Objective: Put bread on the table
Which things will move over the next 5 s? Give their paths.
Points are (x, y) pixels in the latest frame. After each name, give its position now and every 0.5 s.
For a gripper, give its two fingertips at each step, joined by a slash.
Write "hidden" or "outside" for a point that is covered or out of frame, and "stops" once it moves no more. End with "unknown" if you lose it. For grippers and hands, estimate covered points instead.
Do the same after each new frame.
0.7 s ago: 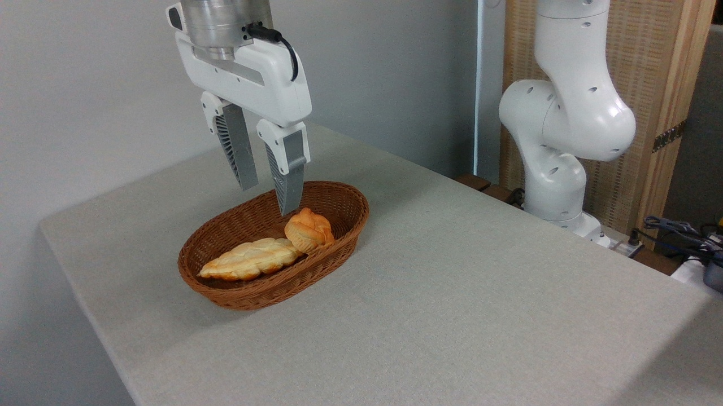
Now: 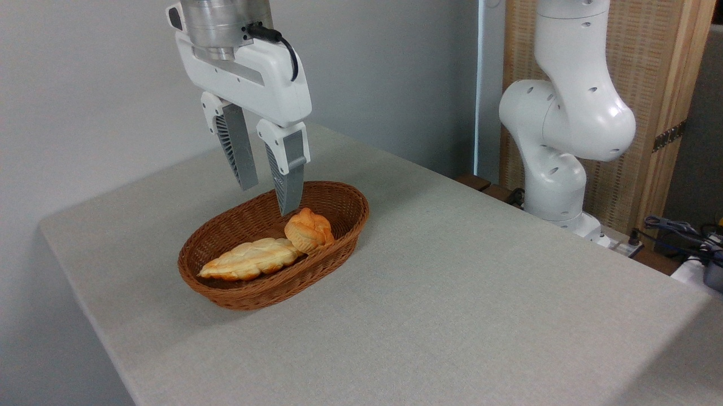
long braided bread loaf: (252, 259) (252, 259) (252, 259) (252, 259) (252, 260) (252, 261) (252, 261) (248, 251) (235, 216) (256, 248) (307, 293)
orange muffin: (310, 231) (310, 231) (310, 231) (310, 231) (310, 232) (310, 232) (310, 232) (309, 231) (307, 229) (284, 246) (281, 245)
robot gripper: (249, 188)/(288, 213) (243, 191)/(276, 218) (237, 195)/(264, 222) (238, 222)/(262, 250) (241, 238)/(263, 267) (241, 244)/(262, 270) (244, 247)/(260, 270) (243, 244)/(252, 255) (228, 208)/(239, 218) (249, 239)/(262, 249) (300, 285)/(312, 298)

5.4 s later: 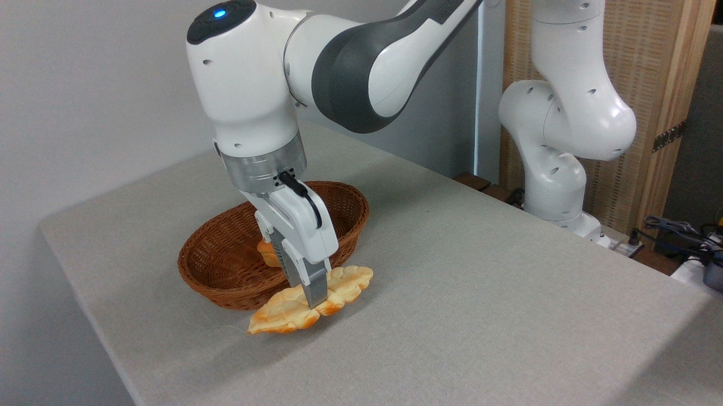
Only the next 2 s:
long braided bread loaf: (312, 300) (321, 332) stops
robot gripper: (305, 293)/(317, 307) (291, 281)/(323, 314) (273, 245)/(307, 275) (254, 209)/(291, 236) (243, 187)/(281, 213)

